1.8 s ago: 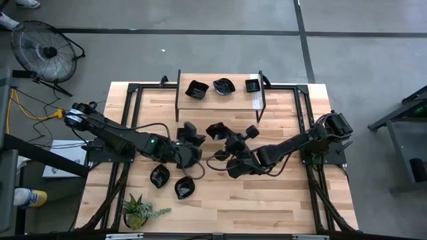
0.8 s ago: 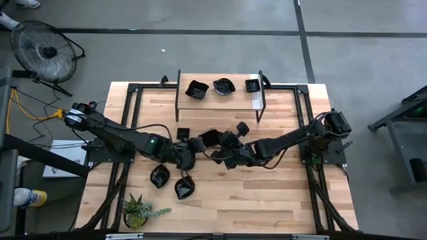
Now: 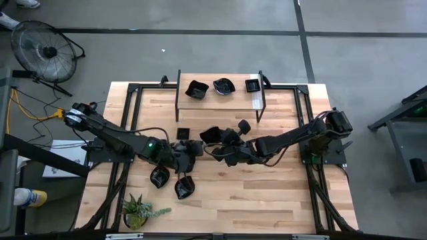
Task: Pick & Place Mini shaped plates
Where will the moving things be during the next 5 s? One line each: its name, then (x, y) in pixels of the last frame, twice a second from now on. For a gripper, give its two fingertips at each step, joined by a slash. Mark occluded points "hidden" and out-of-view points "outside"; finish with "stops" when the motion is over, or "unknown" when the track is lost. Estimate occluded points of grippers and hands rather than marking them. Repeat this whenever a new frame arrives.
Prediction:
black wavy square bowl: (211, 136) (210, 136) (209, 136) (208, 137) (208, 136) (209, 136) (208, 136) (208, 136) (208, 138) (207, 135) (204, 125)
robot's left gripper: (203, 141)/(201, 141) (202, 140)/(200, 139) (201, 140)/(199, 139) (200, 139)/(197, 138) (200, 140)/(198, 139) (204, 142)/(198, 139) (205, 137)/(199, 135) (203, 137)/(202, 137) (203, 137)/(203, 137) (202, 137)/(202, 137) (196, 123)/(196, 123)
robot's right gripper: (218, 130)/(218, 130) (215, 132)/(215, 132) (214, 132)/(214, 132) (214, 131)/(214, 131) (216, 130)/(216, 130) (216, 130)/(216, 130) (214, 130)/(214, 130) (214, 130)/(214, 130) (213, 132)/(214, 131) (213, 136)/(218, 128) (231, 135)/(237, 127)

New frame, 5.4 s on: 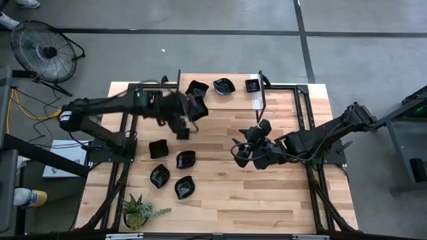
black wavy square bowl: (197, 107) (197, 83) (200, 83) (200, 84) (199, 86) (197, 88) stops
robot's left gripper: (187, 109)/(187, 109) (187, 89)/(187, 89) (192, 91)/(192, 91) (193, 93)/(193, 93) (191, 95)/(191, 95) (192, 94)/(192, 95) (192, 93)/(191, 94) (182, 106)/(181, 108) (175, 128)/(175, 129) (165, 145)/(165, 147) (164, 154)/(164, 156)

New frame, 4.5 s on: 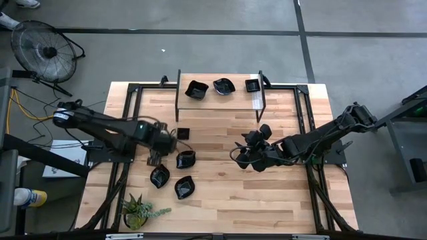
robot's left gripper: (165, 145)/(165, 147) (164, 154)/(164, 156) (164, 156)/(164, 160) (163, 150)/(163, 158) (162, 150)/(162, 157) (162, 150)/(162, 157) (162, 151)/(162, 159) (162, 151)/(162, 158) (162, 153)/(162, 157) stops

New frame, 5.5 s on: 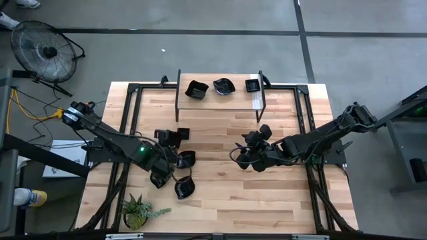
black wavy square bowl: (171, 140) (184, 121) (195, 99) (196, 94) (197, 90) stops
robot's left gripper: (171, 147)/(171, 147) (180, 128)/(180, 128) (189, 107)/(189, 107) (190, 91)/(190, 91) (195, 91)/(195, 92) (193, 92)/(193, 92) (193, 93)/(193, 93) (193, 92)/(193, 94) (189, 93)/(189, 96) (180, 126)/(179, 129) (181, 144)/(180, 146)

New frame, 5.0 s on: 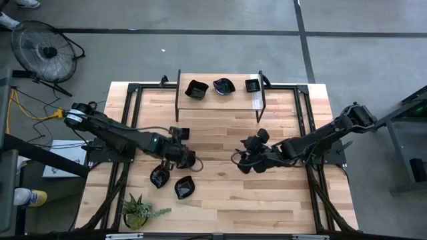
robot's left gripper: (181, 144)/(180, 146) (177, 139)/(177, 141) (180, 138)/(179, 140) (181, 138)/(180, 140) (181, 137)/(181, 140) (182, 138)/(182, 141) (182, 137)/(182, 139) (182, 135)/(181, 137) stops

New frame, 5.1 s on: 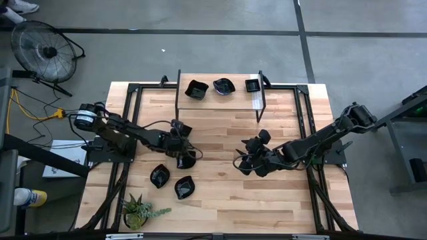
small black square dish: (185, 131) (186, 132) (187, 133) (190, 135) (197, 139) (201, 138) stops
robot's left gripper: (183, 132)/(182, 135) (183, 133)/(183, 136) (183, 135)/(183, 136) (188, 138)/(188, 138) (193, 142)/(193, 142) (198, 137)/(198, 137) stops
robot's right gripper: (236, 150)/(241, 142) (236, 149)/(241, 141) (236, 149)/(241, 141) (236, 150)/(241, 142) (235, 149)/(241, 142) (221, 150)/(226, 141) (213, 143)/(218, 135) (207, 139)/(211, 131) (206, 138)/(209, 131) (207, 136)/(208, 132) (207, 135)/(207, 134)

